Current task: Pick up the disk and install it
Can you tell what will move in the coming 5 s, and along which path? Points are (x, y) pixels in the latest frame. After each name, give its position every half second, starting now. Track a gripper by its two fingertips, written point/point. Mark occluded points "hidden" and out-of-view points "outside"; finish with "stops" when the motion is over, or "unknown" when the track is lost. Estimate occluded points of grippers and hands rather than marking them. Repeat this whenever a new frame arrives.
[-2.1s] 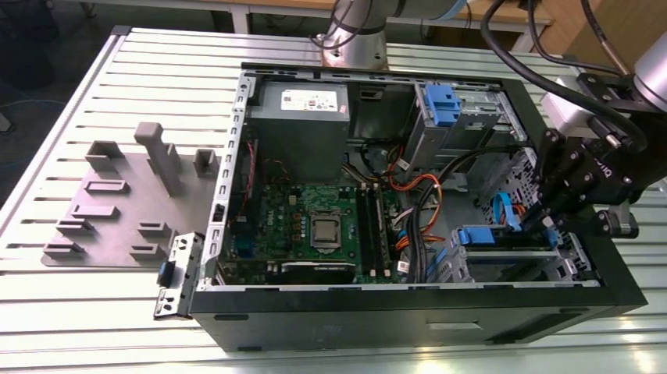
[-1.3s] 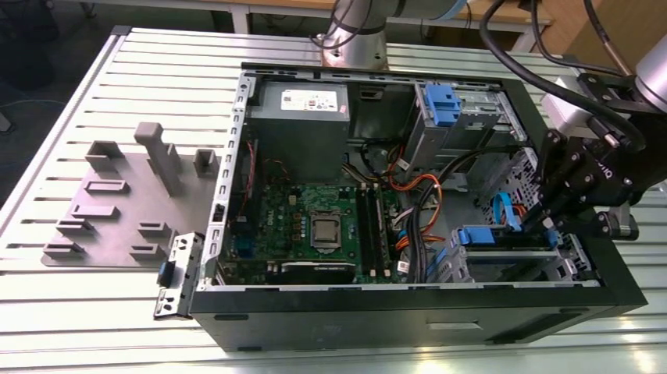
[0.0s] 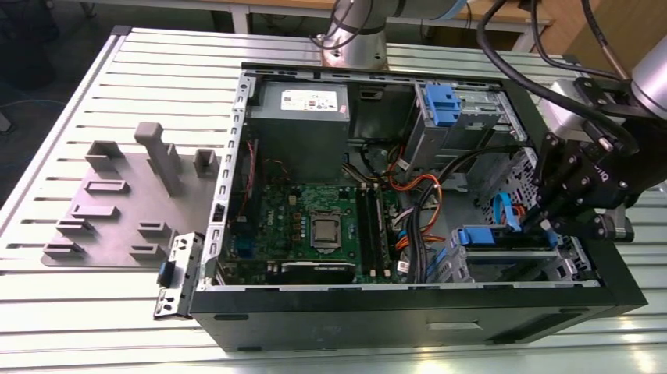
gripper: (532, 226)/(535, 231) (533, 226)/(535, 231) (532, 227)/(534, 232) (531, 228)/(533, 233) (531, 228)/(533, 233) (530, 228)/(532, 234) (530, 225)/(534, 236) (535, 220)/(539, 231) (541, 214)/(545, 225) stops

